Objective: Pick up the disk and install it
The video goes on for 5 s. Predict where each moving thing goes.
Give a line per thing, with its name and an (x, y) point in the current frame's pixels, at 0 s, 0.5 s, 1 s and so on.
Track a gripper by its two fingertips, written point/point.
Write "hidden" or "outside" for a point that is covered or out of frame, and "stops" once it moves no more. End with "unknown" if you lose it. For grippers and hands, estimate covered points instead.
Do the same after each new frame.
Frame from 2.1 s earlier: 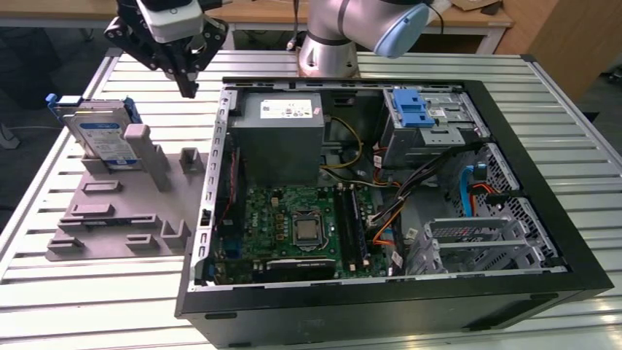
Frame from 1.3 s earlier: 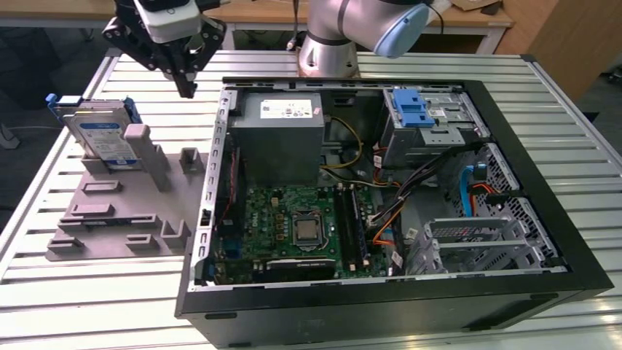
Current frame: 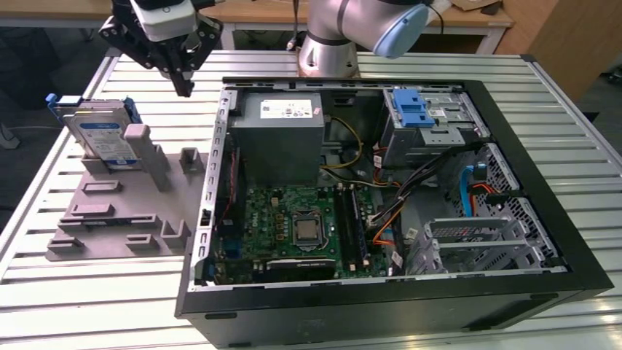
gripper: (189, 94)/(189, 94) (185, 93)/(184, 93) (182, 93)/(182, 93) (181, 93)/(181, 93) (180, 94)/(179, 94) (178, 94)/(178, 94) (176, 94)/(176, 94) stops

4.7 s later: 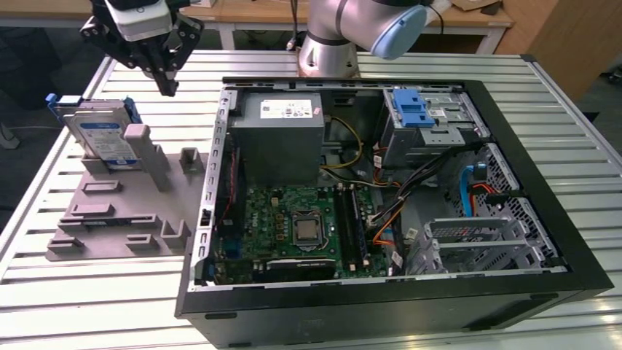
gripper: (173, 94)/(173, 94) (172, 93)/(172, 93) (171, 93)/(170, 93) (170, 93)/(170, 93) (170, 93)/(170, 93) (169, 93)/(169, 93) (168, 90)/(168, 90) (159, 87)/(159, 87) (149, 86)/(148, 86) stops

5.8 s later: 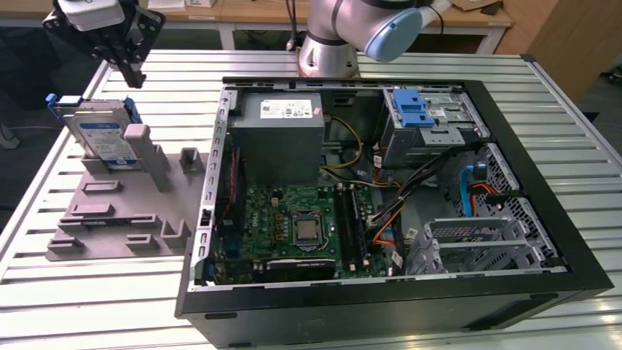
gripper: (141, 86)/(140, 86) (132, 86)/(131, 86) (126, 86)/(126, 86) (126, 86)/(126, 86) (126, 86)/(125, 86) (123, 86)/(122, 86) (116, 86)/(115, 86) (107, 86)/(106, 86) (91, 86)/(90, 86) (78, 84)/(78, 84) (70, 84)/(70, 84)

